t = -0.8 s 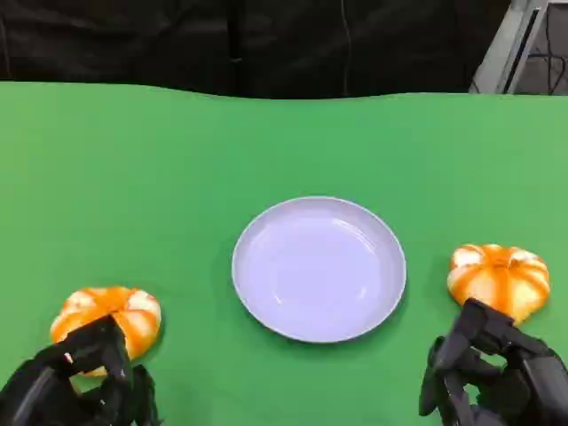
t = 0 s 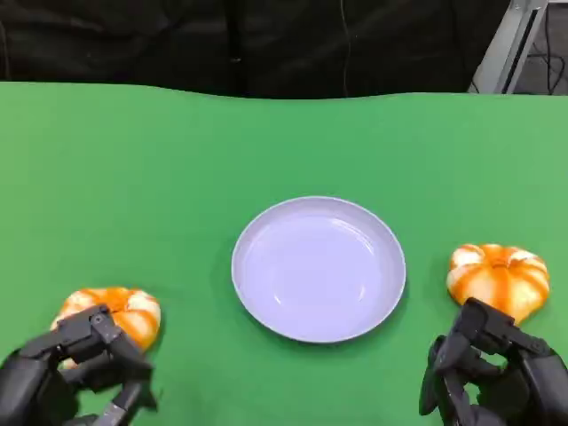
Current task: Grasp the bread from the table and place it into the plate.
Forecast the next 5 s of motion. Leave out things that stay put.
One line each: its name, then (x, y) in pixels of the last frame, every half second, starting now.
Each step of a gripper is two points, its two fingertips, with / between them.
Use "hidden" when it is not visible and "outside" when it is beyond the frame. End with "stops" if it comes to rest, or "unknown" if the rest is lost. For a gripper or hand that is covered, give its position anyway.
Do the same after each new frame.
orange and white striped bread: (106, 329) (106, 329) (106, 329) (106, 329) (107, 328) (108, 326) (114, 309) (123, 283) (131, 256) (175, 234) (241, 215)
left gripper: (153, 406)/(146, 371) (118, 383)/(131, 285) (103, 361)/(110, 265) (121, 378)/(125, 287) (122, 378)/(127, 294) (123, 373)/(125, 298) (131, 355)/(130, 286) (140, 326)/(135, 262) (150, 297)/(141, 238) (190, 275)/(183, 217) (250, 258)/(248, 198)

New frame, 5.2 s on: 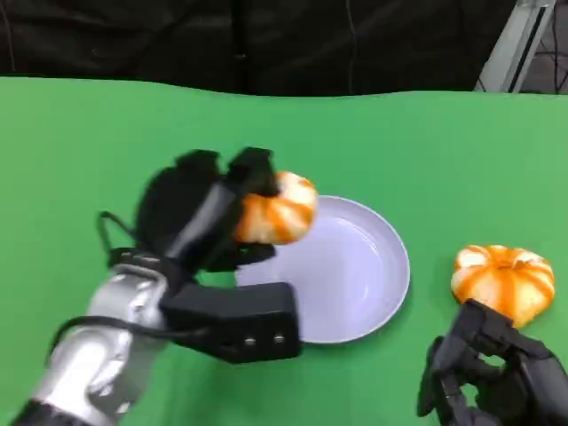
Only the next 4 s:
orange and white striped bread: (267, 208) (290, 229) (314, 250) (311, 269) (302, 276) stops
left gripper: (274, 251)/(274, 191) (288, 269)/(300, 212) (301, 286)/(325, 233) (305, 300)/(332, 237) (301, 303)/(332, 219) (290, 278)/(323, 205) (240, 317)/(248, 269) (165, 420)/(143, 370) (147, 424)/(121, 391)

